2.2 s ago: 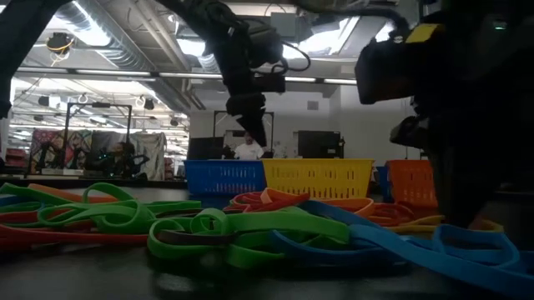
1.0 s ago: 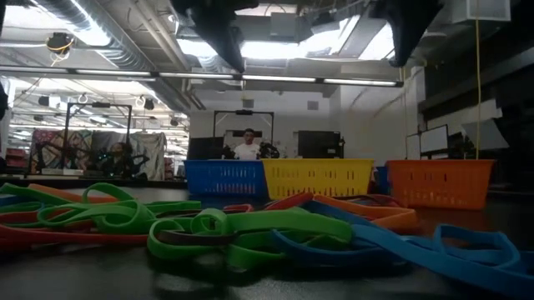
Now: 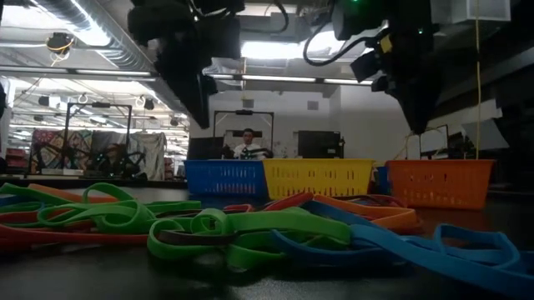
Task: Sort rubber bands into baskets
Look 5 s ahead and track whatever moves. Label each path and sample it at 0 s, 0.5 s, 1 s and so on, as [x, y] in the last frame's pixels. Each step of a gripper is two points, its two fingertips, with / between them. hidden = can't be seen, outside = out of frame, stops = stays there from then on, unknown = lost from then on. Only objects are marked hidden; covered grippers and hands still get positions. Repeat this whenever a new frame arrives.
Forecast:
green rubber band: [170, 207] [170, 207] [170, 207] [171, 207] [183, 202] [222, 175] [274, 134] [292, 110] [299, 107] [304, 106] [310, 107]
robot's left gripper: [205, 126]/[199, 118] [205, 145]/[201, 137] [180, 176]/[173, 168] [175, 206]/[167, 204] [177, 213]/[176, 213] [238, 164]/[238, 164] [280, 117]/[280, 117] [301, 90]/[301, 90] [305, 82]/[306, 83] [305, 83]/[305, 83] [300, 91]/[300, 91]
robot's right gripper: [418, 133]/[417, 133] [421, 133]/[411, 133] [410, 134]/[400, 134] [393, 134]/[386, 134] [342, 114]/[337, 119] [302, 89]/[302, 98] [302, 91]/[301, 99] [301, 94]/[301, 102] [309, 101]/[309, 107] [319, 107]/[319, 108] [333, 116]/[333, 117]

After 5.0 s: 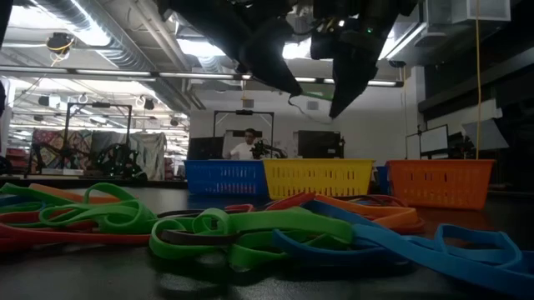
green rubber band: [310, 107] [343, 119] [375, 132] [395, 140] hidden hidden hidden hidden hidden hidden hidden
orange rubber band: [73, 196] [73, 196] [73, 196] [73, 196] [73, 196] [74, 196] [75, 196] [124, 175] [246, 122] [245, 122] [260, 123]
robot's left gripper: [300, 91]/[300, 91] [294, 96]/[300, 97] [287, 96]/[293, 97] [184, 135]/[183, 129] [138, 165]/[131, 157] [121, 195]/[115, 190] [120, 215]/[112, 212] [159, 180]/[159, 180] [260, 113]/[260, 113] stops
robot's right gripper: [333, 116]/[333, 117] [342, 119]/[342, 119] [394, 138]/[394, 138] [396, 139]/[397, 140] [395, 139]/[396, 140] [395, 139]/[396, 140] [394, 139]/[396, 140] [387, 139]/[389, 140] [380, 138]/[382, 140] stops

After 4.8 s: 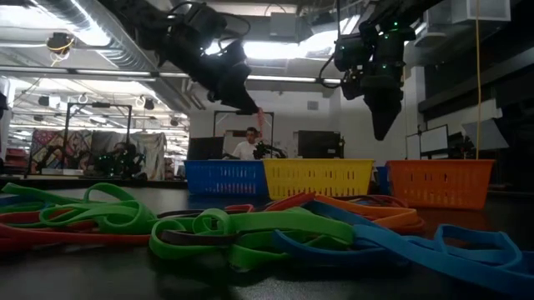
green rubber band: [43, 197] [43, 197] [43, 197] [43, 197] [45, 197] [51, 198] [74, 192] [139, 175] [239, 140] [282, 110] [289, 101]
robot's left gripper: [258, 110]/[258, 110] [250, 128]/[250, 128] [179, 160]/[178, 156] [97, 175]/[83, 163] [91, 195]/[78, 191] [71, 219]/[55, 220] [74, 205]/[74, 205] [158, 168]/[158, 168] [262, 130]/[262, 130] [287, 98]/[287, 98] [291, 91]/[291, 90]
robot's right gripper: [378, 137]/[380, 140] [378, 137]/[380, 140] [378, 137]/[380, 139] [378, 137]/[380, 139] [378, 137]/[380, 139] [378, 137]/[380, 139] [378, 137]/[380, 139] [368, 128]/[370, 134] [326, 98]/[325, 108] [300, 86]/[300, 94] [298, 86]/[302, 95]

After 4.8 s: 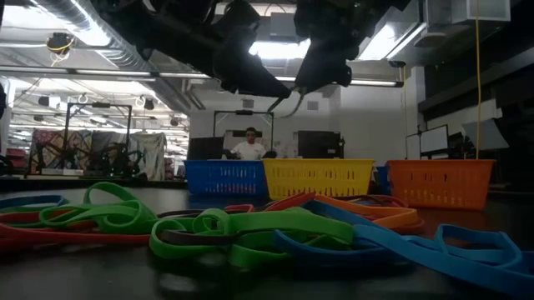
green rubber band: [286, 103] [294, 97] [302, 98] [357, 127] [390, 143] hidden hidden hidden hidden hidden hidden
green rubber band: [27, 208] [27, 208] [27, 208] [27, 208] [27, 208] [27, 208] [28, 208] [30, 208] [32, 208] [120, 192] [208, 163]
blue rubber band: [30, 203] [30, 203] [30, 203] [30, 203] [30, 203] [30, 203] [30, 203] [28, 203] [27, 203] [40, 207] [48, 209]
robot's left gripper: [289, 93]/[289, 93] [295, 79]/[295, 79] [294, 82]/[295, 81] [285, 98]/[290, 92] [264, 126]/[267, 120] [173, 178]/[170, 172] [78, 197]/[68, 192] [46, 206]/[35, 204] [44, 213]/[44, 213] [117, 190]/[117, 190] [231, 148]/[231, 148]
robot's right gripper: [298, 85]/[302, 94] [300, 84]/[304, 94] [311, 95]/[312, 95] [358, 131]/[358, 131] [394, 140]/[394, 140] [393, 140]/[395, 141] [387, 140]/[390, 141] [386, 140]/[388, 141] [383, 140]/[386, 141] [357, 132]/[361, 136] [323, 112]/[325, 119]

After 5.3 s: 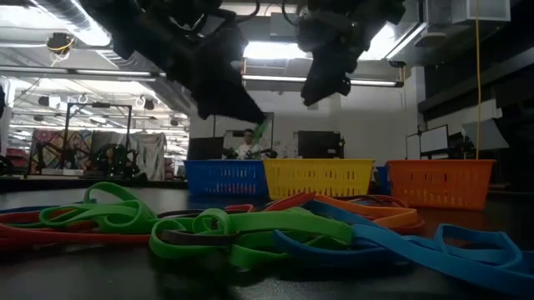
green rubber band: [259, 135] [276, 108] [279, 107] [284, 109] [304, 115] [358, 134] [396, 143] hidden hidden hidden hidden
blue rubber band: [48, 209] [48, 209] [48, 209] [48, 209] [48, 209] [48, 209] [48, 209] [48, 209] [48, 209] [47, 210] [91, 192]
robot's left gripper: [264, 121]/[264, 121] [282, 92]/[282, 92] [285, 85]/[285, 85] [284, 86]/[284, 86] [281, 92]/[284, 89] [272, 109]/[277, 103] [265, 119]/[270, 113] [212, 156]/[209, 146] [109, 183]/[89, 170] [93, 212]/[61, 211] [99, 209]/[97, 209]
robot's right gripper: [303, 96]/[306, 104] [288, 75]/[292, 85] [283, 89]/[289, 98] [290, 101]/[291, 102] [300, 101]/[300, 101] [360, 126]/[360, 126] [392, 135]/[392, 135] [386, 135]/[390, 134] [380, 135]/[385, 134] stops

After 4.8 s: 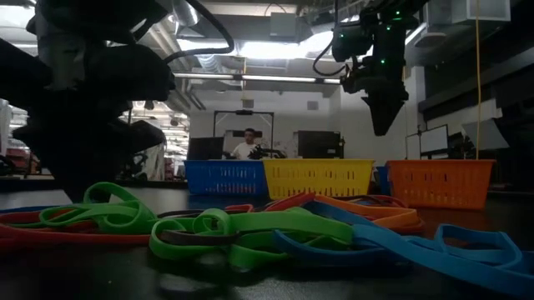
blue rubber band: [46, 211] [159, 163] [246, 129] [258, 122] hidden hidden hidden hidden hidden hidden hidden
blue rubber band: [474, 247] [474, 247] [474, 247] [474, 247] [474, 247] [474, 247] [474, 247] [474, 247] [475, 247] [471, 248] [466, 222]
robot's left gripper: [90, 217]/[78, 217] [174, 152]/[173, 152] [263, 116]/[263, 116] [262, 112]/[262, 112] [251, 117]/[252, 117] [247, 121]/[252, 120] [242, 128]/[247, 127] stops
robot's right gripper: [378, 135]/[383, 135] [369, 131]/[374, 134] [356, 126]/[361, 131] [351, 111]/[352, 118] [380, 73]/[369, 88] [459, 93]/[421, 115] [482, 174]/[434, 183] [479, 211]/[429, 213] [455, 232]/[408, 232] [446, 235]/[411, 235] [434, 215]/[431, 215]

